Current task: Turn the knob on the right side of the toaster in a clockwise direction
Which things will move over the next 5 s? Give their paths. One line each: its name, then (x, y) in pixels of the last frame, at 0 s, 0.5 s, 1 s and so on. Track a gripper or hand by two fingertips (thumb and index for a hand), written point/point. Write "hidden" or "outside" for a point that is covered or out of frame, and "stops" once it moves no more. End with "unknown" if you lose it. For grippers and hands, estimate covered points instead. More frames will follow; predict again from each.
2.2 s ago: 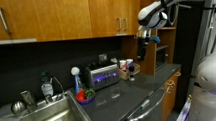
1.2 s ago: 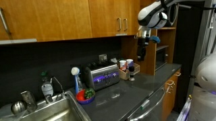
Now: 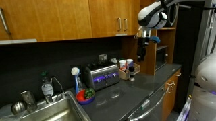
gripper: (142, 61)/(139, 62) (142, 61)/(139, 62) (142, 61)/(139, 62) (142, 61)/(139, 62) (142, 61)/(139, 62) (142, 61)/(139, 62) (142, 61)/(139, 62) (141, 61)/(138, 62) (136, 66)/(133, 67) (131, 70)/(127, 71) (127, 73)/(122, 74)

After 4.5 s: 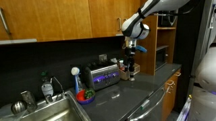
gripper: (131, 71)/(126, 71) (127, 73)/(122, 74) (126, 75)/(120, 76) (125, 74)/(120, 76) (125, 70)/(119, 71) (124, 71)/(119, 72) (124, 71)/(118, 72) (123, 72)/(118, 73) (123, 75)/(117, 76) (121, 75)/(116, 77) (121, 74)/(116, 76)

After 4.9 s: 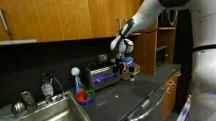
human hand: outside outside outside outside outside (3, 109)/(13, 103) (1, 109)/(5, 102) (15, 102)/(18, 96) (19, 99)/(21, 95) (20, 96)/(21, 93) (20, 94)/(22, 92)

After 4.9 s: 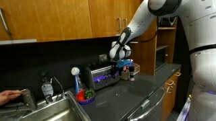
human hand: (20, 94)/(22, 92) (21, 93)/(23, 91) (21, 92)/(24, 90) (21, 91)/(25, 89) (20, 91)/(26, 88) (15, 102)/(22, 99) (8, 118)/(15, 115) (12, 120)/(19, 119) outside outside outside

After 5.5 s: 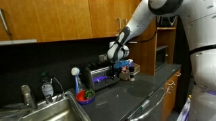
human hand: outside outside outside outside (3, 120)/(9, 119) (16, 102)/(20, 101) (25, 91)/(26, 89) outside outside outside outside
gripper: (118, 77)/(113, 79) (118, 78)/(115, 79) (117, 78)/(114, 78) (116, 79)/(113, 78) (115, 79)/(113, 78) (116, 79)/(113, 77) (117, 79)/(113, 77) (120, 78)/(115, 75) (129, 79)/(123, 77) (143, 79)/(137, 79) (145, 79)/(139, 78)

